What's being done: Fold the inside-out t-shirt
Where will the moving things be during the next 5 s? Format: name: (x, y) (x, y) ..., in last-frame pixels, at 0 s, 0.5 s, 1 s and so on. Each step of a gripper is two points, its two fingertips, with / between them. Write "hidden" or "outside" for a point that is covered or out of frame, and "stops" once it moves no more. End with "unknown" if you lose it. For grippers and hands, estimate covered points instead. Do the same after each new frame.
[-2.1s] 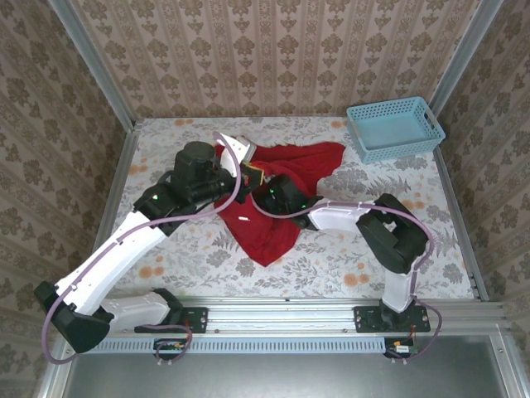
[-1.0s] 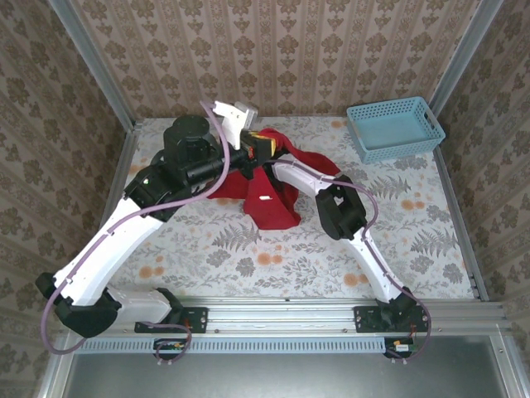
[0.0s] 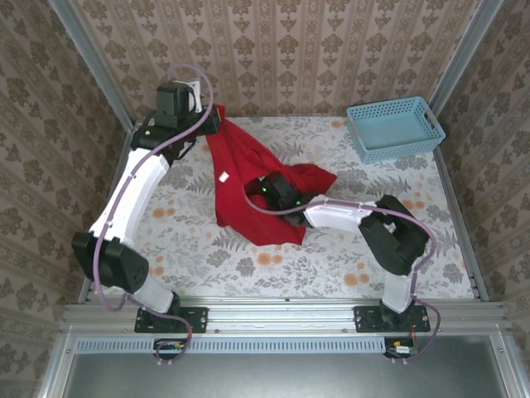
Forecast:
red t-shirt: (262, 189) (264, 201) (266, 212) (266, 217) (266, 213) (265, 210) (265, 207) (265, 207) (266, 208) (272, 212) (274, 212)
robot's left gripper: (215, 115)/(216, 115) (203, 165)/(203, 165) (204, 188)/(219, 185) (248, 202)/(265, 206) (223, 170)/(224, 170) (233, 198)/(235, 197) (226, 199)/(237, 196) (232, 210)/(233, 210) (224, 174)/(224, 174) (222, 212)/(234, 210) (259, 217)/(279, 226)
robot's right gripper: (273, 193)/(273, 192) (276, 196)/(276, 195) (283, 196)/(283, 196) (292, 207)/(292, 207) (324, 196)/(325, 196) (329, 216)/(339, 215) (277, 215)/(296, 205) (271, 211)/(275, 208) (319, 181)/(320, 181) (325, 210)/(326, 210) (315, 206)/(316, 206)

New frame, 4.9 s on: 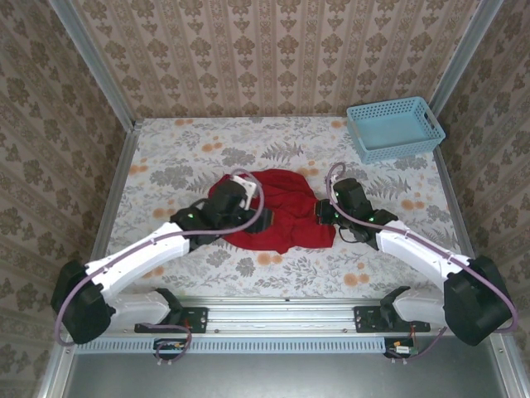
red t-shirt: (272, 212) (280, 210) (284, 214) (284, 222) stops
robot's left gripper: (249, 208)/(268, 214) (261, 224)/(266, 226) (241, 156)/(242, 156) (220, 212)/(220, 212) (206, 213)/(212, 212) (266, 205)/(285, 210) (291, 220)/(300, 222) (285, 187)/(285, 187) (234, 196)/(235, 196) (235, 213)/(236, 213) (243, 202)/(243, 202)
robot's right gripper: (317, 207)/(318, 206) (314, 201)/(315, 201) (343, 165)/(344, 165) (289, 231)/(293, 229) (316, 193)/(332, 192) (325, 217)/(342, 220) (326, 224)/(339, 228) (322, 201)/(323, 201) (311, 227)/(311, 227) (306, 230)/(320, 226) (297, 227)/(305, 225)

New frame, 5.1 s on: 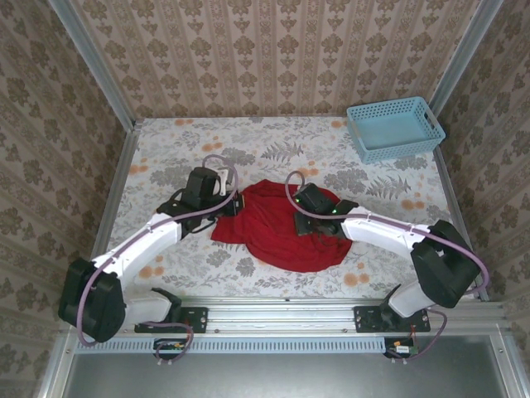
robot's left gripper: (242, 201)/(242, 201) (234, 203)/(240, 204) (266, 203)/(283, 212) (283, 206)/(283, 206) (279, 187)/(280, 187) (285, 184)/(285, 184) (282, 184)/(283, 184) (262, 194)/(275, 195) (241, 216)/(253, 215) (251, 214)/(258, 214) (258, 213)/(264, 214)
robot's right gripper: (301, 221)/(301, 221) (309, 195)/(310, 195) (304, 193)/(304, 193) (308, 183)/(309, 183) (310, 184)/(318, 184) (289, 214)/(298, 213) (289, 208)/(289, 208) (301, 198)/(302, 198) (324, 197)/(327, 197) (304, 208)/(318, 207) (291, 216)/(301, 217)

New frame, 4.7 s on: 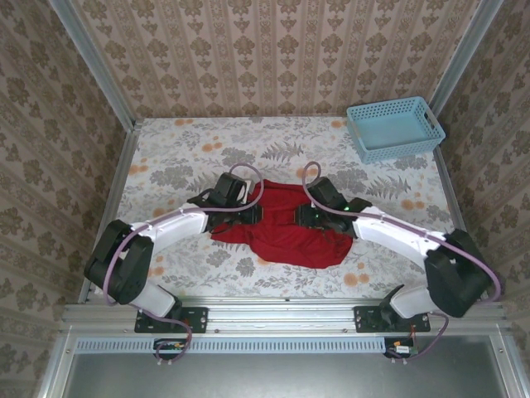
red t-shirt: (291, 225) (291, 225) (291, 224) (291, 224) (291, 224) (291, 224) (280, 204) (273, 194) (277, 205) (281, 217) (293, 216)
robot's left gripper: (253, 214)/(260, 214) (260, 213)/(265, 213) (252, 209)/(255, 210) (257, 210)/(261, 211) (257, 209)/(261, 210) (260, 206)/(261, 206) (228, 130)/(230, 130) (289, 175)/(292, 177) (208, 198)/(224, 195) (185, 213)/(197, 204) (189, 215)/(201, 206)
robot's right gripper: (299, 216)/(310, 216) (294, 214)/(295, 214) (331, 185)/(331, 185) (334, 198)/(342, 200) (335, 217)/(346, 220) (330, 219)/(335, 220) (338, 153)/(339, 153) (382, 187)/(383, 187) (340, 199)/(357, 201) (257, 218)/(272, 213) (269, 208)/(270, 208)

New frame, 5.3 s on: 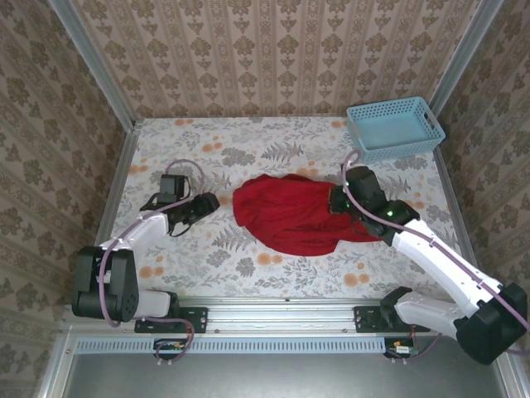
red t-shirt: (301, 214) (305, 215) (304, 209) (302, 191) (298, 212) (293, 206) (295, 209) (296, 212) stops
robot's left gripper: (203, 211)/(216, 204) (234, 198)/(247, 193) (253, 186)/(253, 186) (208, 112)/(208, 112) (218, 179)/(218, 179) (187, 164)/(188, 164) (182, 141)/(183, 141) (275, 164)/(275, 164) (294, 167)/(294, 167) (292, 170)/(292, 170) (265, 166)/(280, 166)
robot's right gripper: (332, 193)/(333, 193) (337, 214)/(337, 214) (337, 212)/(338, 212) (358, 139)/(359, 139) (336, 185)/(336, 185) (312, 190)/(312, 190) (319, 174)/(320, 174) (356, 204)/(369, 207) (301, 199)/(319, 192) (288, 191)/(301, 184) (302, 187)/(303, 187)

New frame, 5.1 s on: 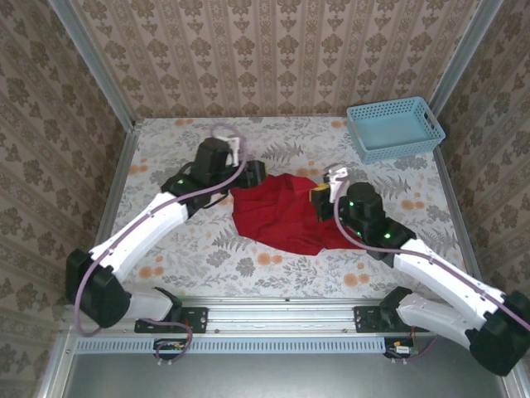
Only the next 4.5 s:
red t-shirt: (296, 215) (300, 214) (302, 214) (310, 215) (306, 208) (297, 213) stops
robot's left gripper: (248, 170)/(264, 169) (220, 205)/(237, 201) (233, 197)/(245, 193) (240, 195)/(240, 195) (199, 184)/(199, 183) (202, 168)/(206, 167) (215, 191)/(231, 189) (221, 205)/(234, 204) (210, 211)/(212, 211) (202, 213)/(202, 213)
robot's right gripper: (312, 187)/(312, 187) (359, 203)/(359, 203) (378, 207)/(379, 208) (390, 201)/(391, 201) (403, 190)/(404, 190) (388, 184)/(389, 184) (366, 182)/(367, 182) (371, 180)/(371, 180) (379, 184)/(380, 184) (383, 185)/(384, 185)

